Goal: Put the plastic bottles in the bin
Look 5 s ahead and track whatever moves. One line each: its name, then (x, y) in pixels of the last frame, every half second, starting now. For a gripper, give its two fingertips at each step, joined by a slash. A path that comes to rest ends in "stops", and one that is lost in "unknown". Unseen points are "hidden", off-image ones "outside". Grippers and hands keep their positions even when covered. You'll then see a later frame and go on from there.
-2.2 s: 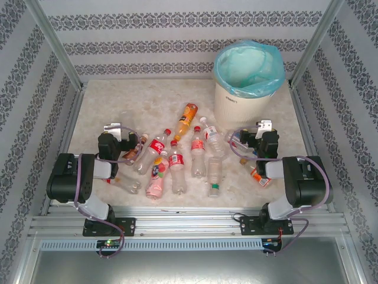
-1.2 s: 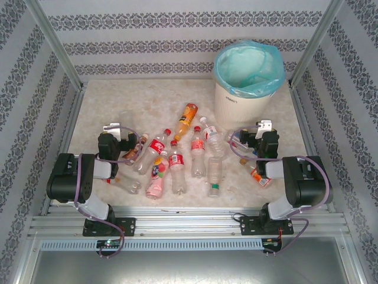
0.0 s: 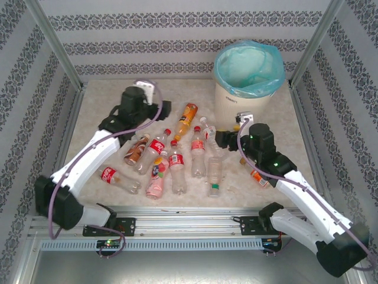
orange drink bottle: (186, 121) (186, 121) (186, 121) (185, 117) (179, 102) (184, 96) (190, 102) (195, 103) (198, 103) stops
robot's left gripper: (147, 99)/(166, 102) (168, 124)/(183, 127) (175, 119)/(189, 123) (178, 123)/(188, 126) (171, 106)/(181, 110) (179, 101)/(187, 110) (189, 105)/(193, 117) (196, 107)/(200, 119) (198, 105)/(201, 118) (199, 106)/(202, 119) (200, 107)/(203, 120)
robot's right gripper: (218, 131)/(233, 128) (215, 138)/(230, 137) (211, 135)/(227, 134) (211, 132)/(227, 131) (209, 111)/(226, 110) (207, 97)/(223, 85) (217, 107)/(231, 87) (218, 100)/(230, 84) (212, 98)/(221, 82) (198, 103)/(208, 85) (193, 97)/(202, 86)

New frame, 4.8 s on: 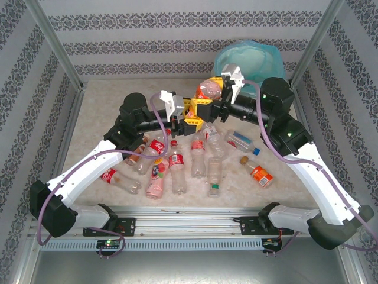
orange drink bottle: (201, 104) (201, 102) (224, 74) (243, 43) (239, 59) (238, 73) hidden hidden hidden hidden hidden
robot's left gripper: (200, 108)/(203, 120) (200, 106)/(203, 119) (187, 88)/(200, 112) (190, 75)/(206, 96) (194, 82)/(211, 95) (193, 84)/(210, 97) (192, 85)/(210, 98) (189, 86)/(207, 98) (166, 113)/(183, 123) (158, 154)/(173, 159) (184, 156)/(199, 161)
robot's right gripper: (193, 100)/(204, 85) (194, 97)/(202, 85) (216, 66)/(229, 57) (238, 25)/(256, 20) (235, 45)/(249, 43) (229, 61)/(241, 59) (225, 61)/(240, 59) (226, 51)/(242, 49) (214, 67)/(231, 61) (215, 127)/(228, 122) (225, 137)/(239, 135)

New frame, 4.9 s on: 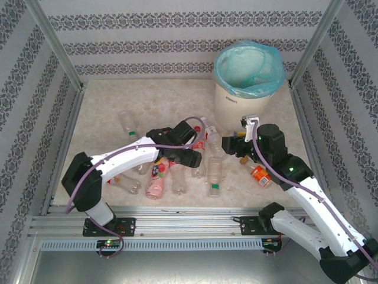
clear bottle with light red label: (198, 153) (198, 153) (203, 151) (203, 147) (203, 143) (203, 139) (197, 120) (193, 112) (192, 115) (194, 114) (211, 91)
water bottle with white cap: (214, 139) (214, 139) (217, 138) (219, 138) stops
robot's left gripper: (182, 157)/(196, 162) (194, 155)/(208, 158) (194, 156)/(208, 160) (193, 159)/(207, 163) (190, 156)/(201, 159) (195, 144)/(205, 147) (187, 129)/(195, 133) (183, 116)/(190, 123) (185, 121)/(191, 130) (185, 124)/(191, 132) (172, 107)/(189, 127)
robot's right gripper: (223, 138)/(237, 135) (229, 138)/(244, 135) (235, 139)/(251, 137) (232, 139)/(247, 137) (230, 136)/(245, 134) (228, 132)/(242, 131) (223, 117)/(237, 115) (213, 93)/(225, 85) (204, 95)/(210, 89) (204, 97)/(204, 96) (227, 59)/(232, 57)

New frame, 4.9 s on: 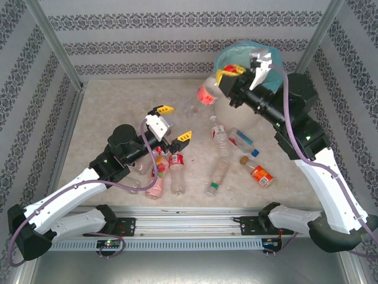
clear bottle with light red label: (206, 95) (230, 75) (249, 64) (250, 75) (245, 84) (240, 85) stops
robot's left gripper: (174, 110)/(190, 131) (179, 94)/(198, 112) (190, 94)/(209, 109) (189, 98)/(207, 111) (188, 99)/(206, 111) (188, 95)/(206, 107) (195, 121)/(211, 132) (179, 161)/(196, 169) (170, 167)/(187, 172) (170, 175)/(186, 180) (174, 177)/(185, 181)
robot's right gripper: (219, 72)/(222, 70) (244, 25)/(250, 24) (247, 41)/(252, 40) (249, 56)/(254, 55) (243, 60)/(254, 59) (242, 47)/(253, 46) (234, 49)/(247, 46) (228, 116)/(239, 113) (223, 129)/(233, 127) stops

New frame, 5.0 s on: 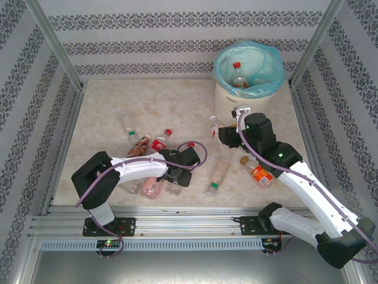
clear cola bottle with red label: (181, 170) (190, 130) (190, 117) (193, 124) (198, 109) (215, 82) (243, 60) (250, 73) (247, 84) (242, 91) (241, 91)
robot's left gripper: (174, 177)/(185, 181) (184, 144)/(187, 145) (185, 122)/(190, 127) (188, 124)/(193, 131) (182, 114)/(196, 133) (177, 103)/(198, 126) (200, 87)/(221, 107) (194, 96)/(214, 110) (193, 98)/(213, 111) (190, 99)/(210, 112) (188, 99)/(209, 111)
robot's right gripper: (221, 129)/(232, 126) (217, 111)/(228, 106) (211, 110)/(220, 96) (204, 109)/(209, 97) (205, 103)/(207, 98) (226, 55)/(232, 51) (247, 29)/(254, 27) (251, 47)/(257, 46) (248, 69)/(253, 68) (243, 67)/(254, 66) (243, 59)/(253, 57)

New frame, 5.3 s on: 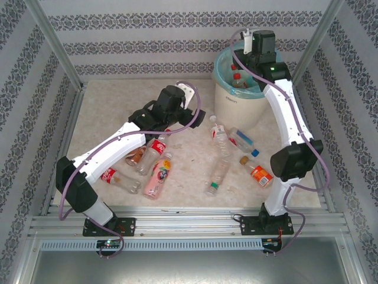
clear cola bottle with red label: (153, 153) (153, 153) (153, 153) (154, 153) (155, 153) (155, 143) (156, 113) (161, 110) (159, 120) (157, 121) (156, 122)
robot's left gripper: (180, 101)/(200, 111) (150, 116)/(170, 122) (137, 149)/(152, 153) (143, 158)/(155, 161) (144, 160)/(157, 163) (147, 153)/(157, 155) (153, 125)/(156, 126) (162, 116)/(165, 121) (161, 123)/(165, 129) (156, 122)/(160, 127) (155, 122)/(159, 127)
robot's right gripper: (237, 54)/(248, 52) (216, 66)/(228, 62) (195, 104)/(205, 99) (198, 110)/(208, 105) (199, 110)/(209, 105) (197, 110)/(207, 105) (194, 105)/(204, 99) (185, 114)/(192, 100) (170, 117)/(176, 101) (165, 115)/(174, 94) (162, 115)/(168, 96)

